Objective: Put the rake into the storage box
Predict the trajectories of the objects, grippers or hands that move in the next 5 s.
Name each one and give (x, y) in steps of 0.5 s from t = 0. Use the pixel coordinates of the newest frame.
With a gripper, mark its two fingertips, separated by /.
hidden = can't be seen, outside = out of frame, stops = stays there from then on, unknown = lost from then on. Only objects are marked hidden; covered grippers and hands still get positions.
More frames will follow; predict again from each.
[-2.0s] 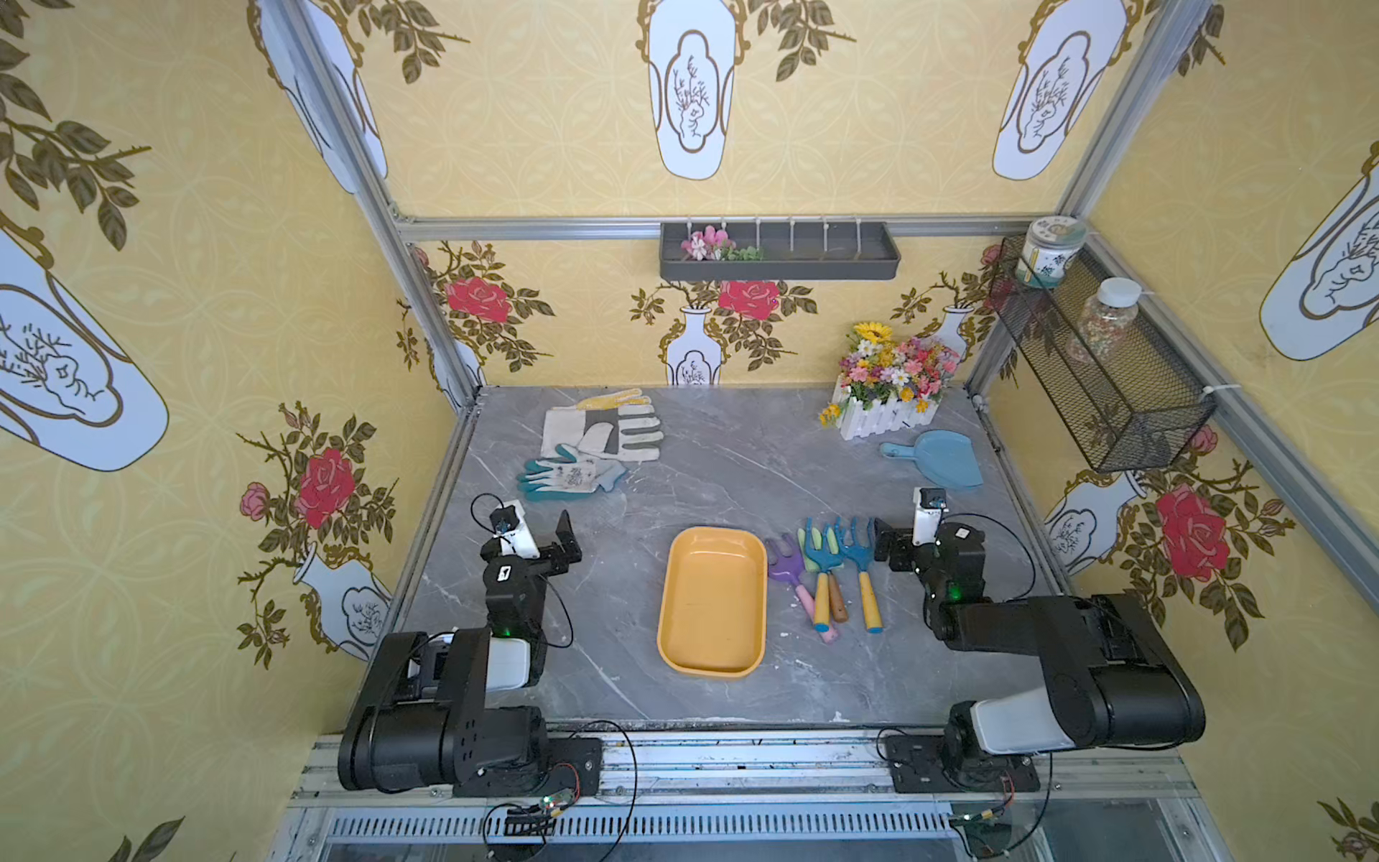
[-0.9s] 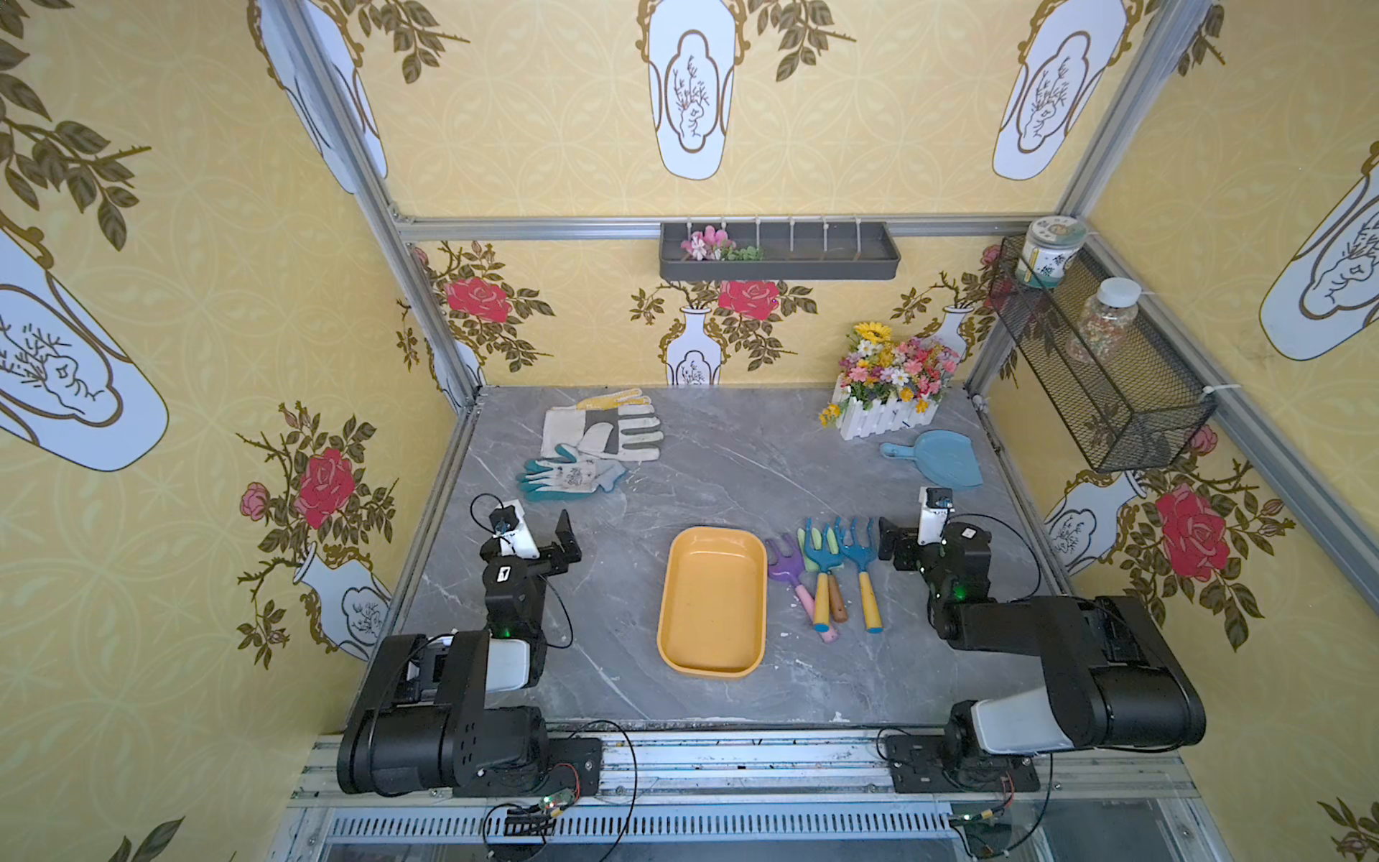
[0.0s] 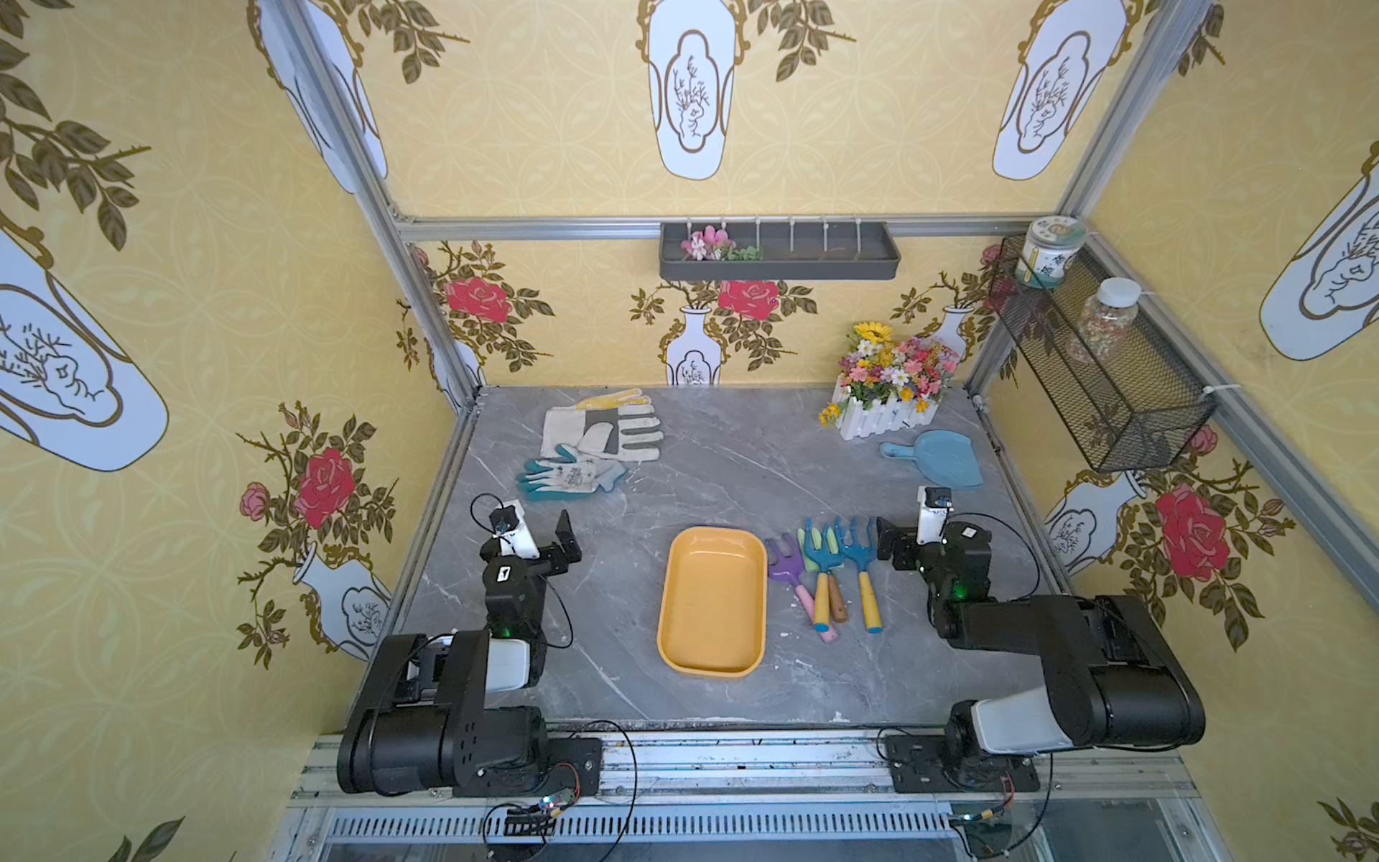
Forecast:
blue garden fork with yellow handle: (864, 571) (864, 571) (864, 571) (864, 571) (864, 571) (864, 571) (849, 562) (834, 553) (805, 530) (785, 519) (776, 525)
teal claw rake with yellow handle: (821, 573) (821, 573) (821, 573) (821, 573) (821, 573) (821, 573) hidden hidden hidden (818, 493) (808, 485)
robot's left gripper: (511, 525)/(564, 514) (513, 501)/(570, 489) (598, 473)/(644, 468) (695, 480)/(741, 483) (707, 486)/(754, 491) (697, 486)/(746, 490) (694, 490)/(743, 495) (696, 490)/(744, 496) (718, 482)/(763, 493) (738, 486)/(776, 499) (735, 488)/(773, 502)
robot's right gripper: (879, 520)/(929, 520) (880, 520)/(929, 521) (877, 477)/(927, 476) (780, 518)/(818, 516) (794, 573)/(823, 574) (814, 580)/(840, 586) (814, 593)/(831, 597) (816, 587)/(829, 591) (798, 551)/(811, 553) (778, 530)/(788, 532) (776, 541)/(785, 544)

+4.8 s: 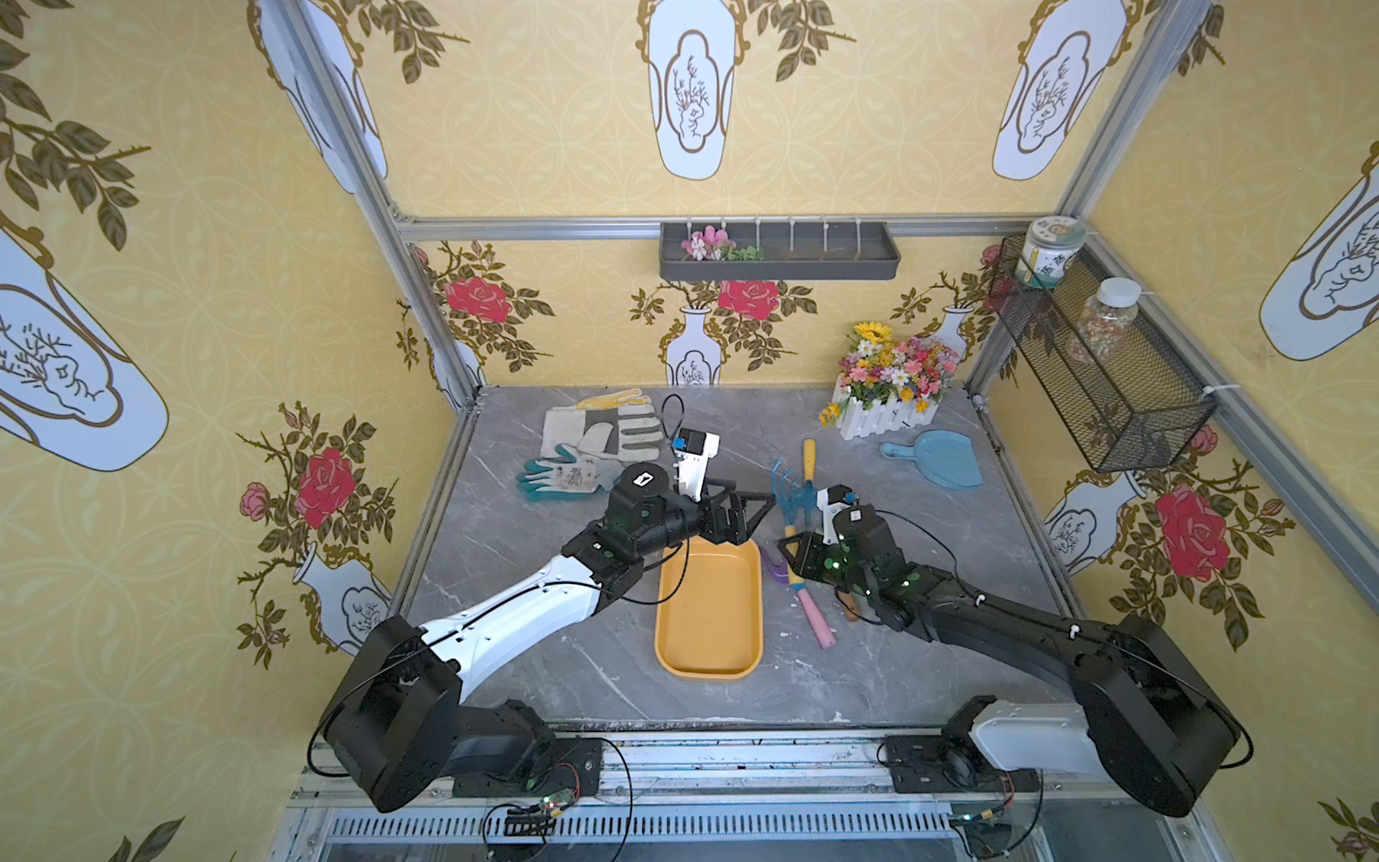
blue garden fork with yellow handle: (789, 532) (756, 513) (739, 498) (728, 506) (737, 509) (711, 558) (722, 592) (727, 605) stops
robot's left gripper: (736, 486)/(774, 499) (739, 497)/(776, 509) (729, 491)/(765, 500) (732, 492)/(759, 497) (750, 502)/(754, 503) (725, 555)/(731, 555) (735, 604)/(742, 604) (725, 608)/(751, 607) (735, 585)/(759, 585) (734, 575)/(750, 575) (733, 568)/(755, 568)
robot's right gripper: (781, 543)/(791, 546) (749, 530)/(756, 532) (730, 519)/(734, 520) (721, 534)/(725, 533) (725, 535)/(730, 533) (750, 516)/(768, 520) (762, 522)/(782, 527) (769, 523)/(790, 528) (768, 526)/(789, 531) (769, 534)/(790, 539) (768, 539)/(789, 544)

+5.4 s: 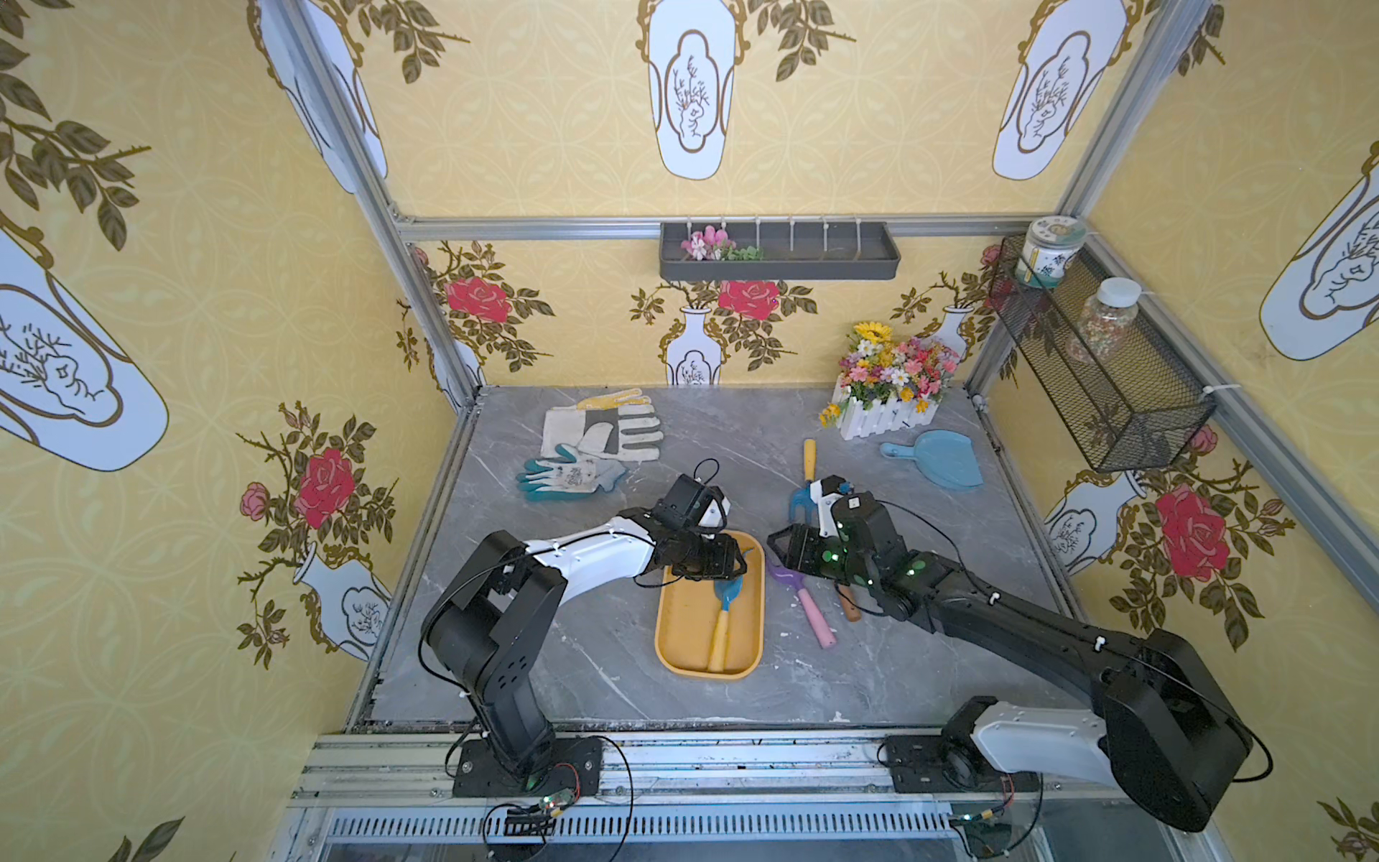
purple rake with pink handle: (799, 593) (799, 593) (799, 593) (799, 593) (798, 589) (792, 556) (759, 546) (737, 550) (735, 557) (728, 580) (728, 593)
green rake with wooden handle: (832, 569) (832, 569) hidden hidden (860, 578) stops
robot's left gripper: (724, 570)/(745, 570) (714, 562)/(741, 562) (712, 532)/(744, 533) (700, 521)/(735, 521) (690, 518)/(731, 516) (693, 515)/(733, 514) (708, 517)/(743, 517) (716, 520)/(740, 519) (734, 520)/(737, 520) (727, 549)/(730, 549) (727, 571)/(729, 571)
robot's right gripper: (768, 540)/(789, 545) (769, 543)/(790, 549) (788, 579)/(814, 582) (798, 605)/(824, 608) (800, 606)/(810, 607) (784, 568)/(795, 569) (748, 560)/(758, 560) (728, 562)/(738, 560) (732, 570)/(742, 569) (735, 556)/(760, 555) (750, 558)/(775, 558)

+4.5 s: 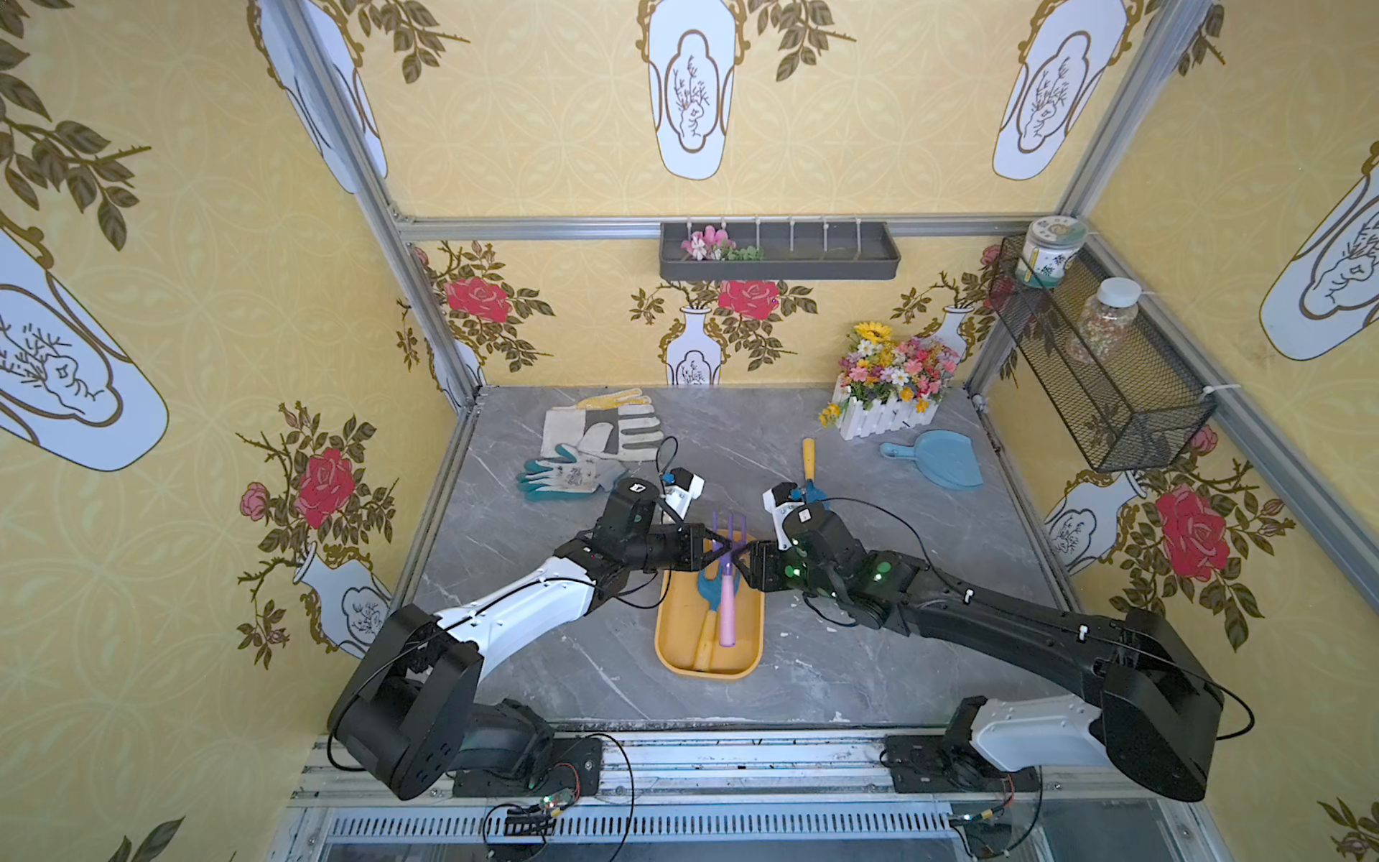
purple rake with pink handle: (728, 580) (728, 592) (735, 603) (745, 608) stops
green rake with wooden handle: (860, 578) (860, 578) (860, 578) (860, 578) (860, 578) (860, 578) (844, 576) (805, 559) (761, 541) (734, 547) (731, 562)
robot's right gripper: (733, 557)/(758, 555) (749, 558)/(775, 558) (755, 558)/(780, 558) (788, 563)/(824, 570) (819, 572)/(857, 591) (828, 576)/(864, 599) (847, 583)/(855, 588) (794, 563)/(806, 566) (752, 551)/(763, 551) (724, 565)/(735, 564) (721, 568)/(746, 567)

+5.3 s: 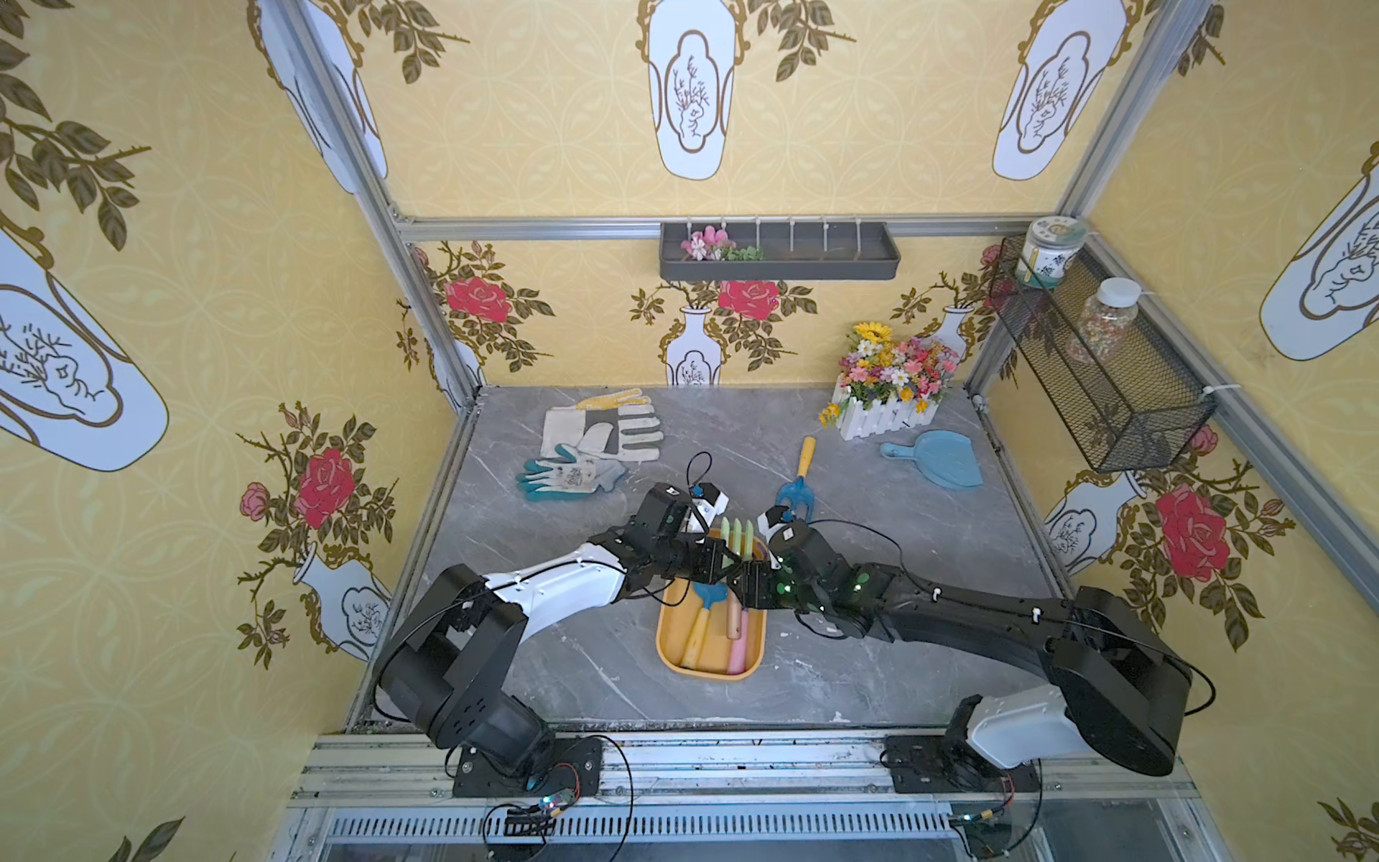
teal claw rake with yellow handle: (799, 481) (799, 481) (799, 481) (799, 481) (792, 487) (779, 504) (766, 520) (750, 537) (739, 562) (717, 556) (705, 534)
green rake with wooden handle: (733, 575) (723, 617) stops
robot's left gripper: (737, 567)/(739, 568) (717, 602)/(740, 606) (725, 533)/(749, 538) (719, 530)/(744, 534) (718, 528)/(743, 532) (717, 526)/(743, 530) (707, 520)/(733, 519) (706, 515)/(742, 514) (736, 505)/(742, 504) (715, 504)/(725, 503) (695, 478)/(707, 475)
robot's right gripper: (731, 576)/(759, 577) (779, 521)/(826, 535) (779, 497)/(822, 511) (784, 473)/(823, 489) (796, 481)/(812, 485) (803, 511)/(809, 513) (775, 512)/(781, 512) (742, 531)/(747, 530) (732, 550)/(736, 548) (728, 528)/(750, 522) (678, 563)/(708, 538)

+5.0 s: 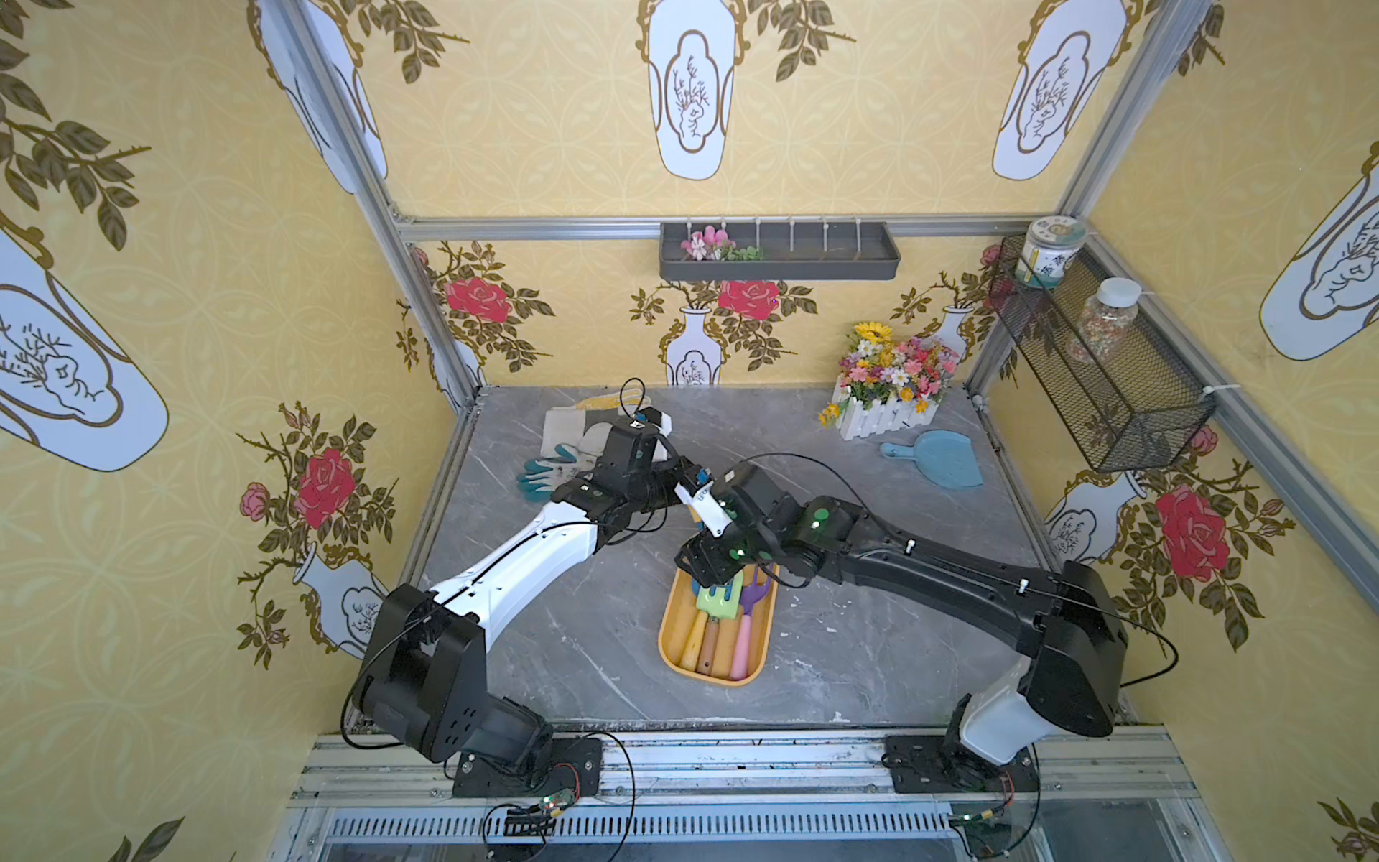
teal claw rake with yellow handle: (705, 534) (711, 530) (726, 515) (748, 490) (743, 488) (733, 498) (721, 505) (726, 501) (724, 545) (724, 565) (726, 590)
robot's left gripper: (695, 478)/(707, 475) (691, 465)/(702, 461) (690, 465)/(701, 459) (677, 486)/(714, 470) (680, 476)/(719, 476) (675, 468)/(724, 495) (699, 479)/(736, 491) (735, 476)/(743, 475) (739, 539)/(748, 540) (732, 555)/(742, 556) (735, 583)/(745, 585)
robot's right gripper: (678, 563)/(708, 538) (712, 565)/(736, 545) (728, 554)/(731, 551) (746, 544)/(749, 542) (745, 531)/(747, 531) (736, 537)/(737, 537) (726, 555)/(728, 554) (723, 552)/(727, 549) (756, 530)/(772, 529) (763, 534)/(780, 535) (770, 541)/(787, 543)

